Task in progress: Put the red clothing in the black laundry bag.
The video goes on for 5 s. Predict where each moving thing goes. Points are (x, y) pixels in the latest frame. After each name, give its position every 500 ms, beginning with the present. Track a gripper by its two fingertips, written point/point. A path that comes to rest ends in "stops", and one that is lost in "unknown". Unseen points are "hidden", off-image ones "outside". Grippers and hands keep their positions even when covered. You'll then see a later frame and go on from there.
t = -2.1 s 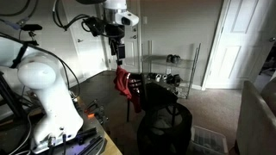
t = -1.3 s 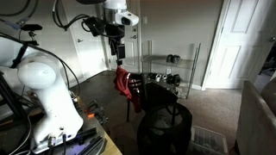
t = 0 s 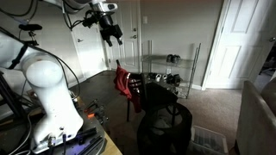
gripper: (121, 45)/(112, 47) (122, 41)/(112, 45) (125, 42)/(114, 47) (126, 41)/(115, 47) (125, 43)/(115, 49) (124, 49)/(116, 54) (128, 56)/(122, 61) (127, 62)/(120, 65) (130, 63)/(123, 66) (129, 67)/(122, 69) (127, 73)/(120, 75)

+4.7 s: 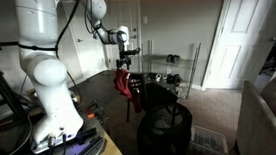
gripper: (128, 70)/(121, 72) (126, 72)/(119, 74) (125, 72)/(119, 74) (123, 71)/(116, 74) (121, 70)/(116, 72) (120, 71)/(118, 72) (120, 73)/(120, 74) (120, 73)/(119, 74) (120, 73)/(116, 75) (120, 73)/(114, 76) (119, 70)/(113, 73)

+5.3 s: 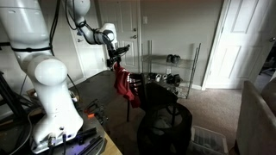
red shirt with white print: (125, 85) (125, 86) (125, 86) (125, 87) (126, 87) (126, 86) (126, 86) (126, 85) (123, 84) (120, 83) (120, 78)
gripper: (119, 67)/(113, 71) (124, 66)/(118, 70) (128, 67)/(121, 70) (125, 72)/(118, 75) (124, 73)/(117, 75) (123, 72)/(116, 75) (123, 71)/(117, 73) (122, 71)/(120, 72) (120, 70)/(118, 71) (112, 69)/(110, 71) (112, 66)/(110, 67)

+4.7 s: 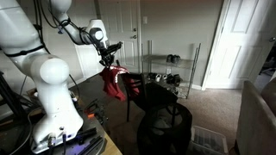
red shirt with white print: (119, 83) (120, 74) (123, 70) (124, 70) (124, 68) (129, 53) (139, 49) (146, 51) (153, 54) (157, 54) (166, 56)
gripper: (111, 69)/(110, 70) (113, 59)/(111, 61) (120, 52)/(117, 53) (123, 52)/(121, 53) (123, 51)/(121, 52) (129, 36)/(127, 37) (137, 31)/(135, 31) (143, 35)/(141, 35) (152, 35)/(151, 34) (154, 34)/(152, 33) (165, 37)/(164, 36)

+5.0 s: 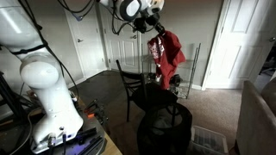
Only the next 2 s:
red shirt with white print: (166, 56) (178, 64) (174, 69) (171, 75) (173, 126)
gripper: (165, 37)/(164, 36) (177, 41)/(176, 40) (174, 45)/(173, 44) (172, 48)/(170, 47) (174, 46)/(170, 43)

